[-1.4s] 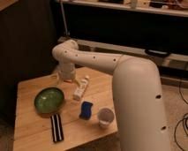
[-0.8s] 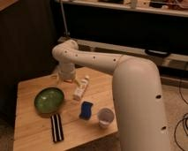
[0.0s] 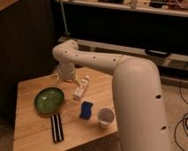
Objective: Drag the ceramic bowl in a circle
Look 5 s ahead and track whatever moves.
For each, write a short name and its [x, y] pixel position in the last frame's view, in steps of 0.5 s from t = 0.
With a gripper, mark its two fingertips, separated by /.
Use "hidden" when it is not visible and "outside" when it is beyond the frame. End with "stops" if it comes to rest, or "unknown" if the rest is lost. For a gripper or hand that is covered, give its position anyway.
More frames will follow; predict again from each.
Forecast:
green ceramic bowl: [49, 101] [49, 101] [49, 101] [49, 101] [49, 101] [44, 102] [41, 104] [45, 99] [50, 101] [51, 109] [47, 116]
black and white striped cloth: [57, 128] [57, 128] [57, 128] [57, 128] [57, 128] [57, 128] [57, 128] [57, 128] [57, 132] [56, 138] [55, 143]
robot's right gripper: [77, 87]/[56, 88] [77, 87]/[56, 88] [75, 88]/[56, 89] [69, 90]/[51, 92] [68, 93]/[51, 95] [61, 96]/[54, 97] [55, 97]/[54, 98] [56, 93]/[55, 94] [71, 90]/[70, 90] [73, 95]/[72, 95] [63, 109]/[62, 110]

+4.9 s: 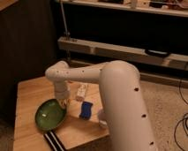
green ceramic bowl: [51, 115] [34, 119] [40, 105] [53, 95] [64, 94] [62, 106] [49, 121] [36, 117] [41, 101] [58, 92] [71, 100]
black and white striped cloth: [55, 143] [55, 145] [55, 145] [55, 145] [55, 145] [55, 145] [53, 146] stops
white plastic bottle: [83, 89] [83, 89] [83, 89] [83, 88] [85, 88] [86, 89] [86, 89] [86, 89] hidden [86, 89] [88, 89]
robot's right gripper: [66, 107]/[65, 107] [50, 110]/[48, 111] [50, 99]/[49, 100] [66, 88]/[65, 88] [80, 89]/[79, 89] [76, 100]/[75, 101] [64, 114]/[63, 114] [48, 108]/[47, 109] [54, 94]/[53, 95] [73, 89]/[72, 89] [85, 98]/[84, 98]

